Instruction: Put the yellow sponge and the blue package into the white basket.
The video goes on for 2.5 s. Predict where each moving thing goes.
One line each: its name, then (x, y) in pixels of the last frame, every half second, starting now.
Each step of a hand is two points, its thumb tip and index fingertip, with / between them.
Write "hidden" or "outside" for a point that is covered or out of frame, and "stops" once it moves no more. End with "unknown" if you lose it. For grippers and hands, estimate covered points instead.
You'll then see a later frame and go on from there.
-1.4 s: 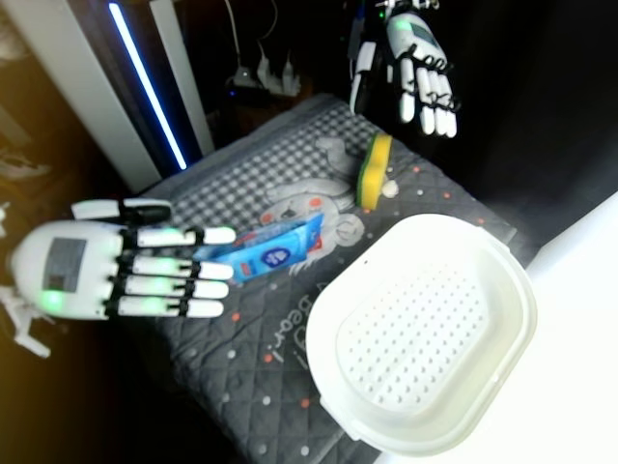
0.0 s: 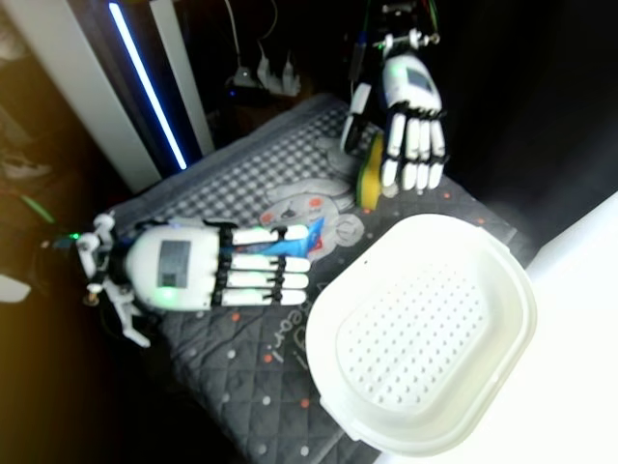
yellow sponge: (374, 171) (369, 175) (387, 153) (433, 199) (451, 229) (447, 238)
blue package: (263, 250) (255, 249) (250, 246) (335, 266) (377, 274) (373, 272)
left robot hand: (236, 228)/(308, 232) (240, 235)/(298, 243) (240, 236)/(295, 246) (333, 254)/(383, 267) (347, 245)/(411, 255) (290, 214)/(384, 217)
right robot hand: (346, 151)/(387, 186) (350, 162)/(363, 185) (366, 131)/(375, 157) (414, 174)/(433, 202) (411, 184)/(454, 207) (368, 158)/(446, 174)

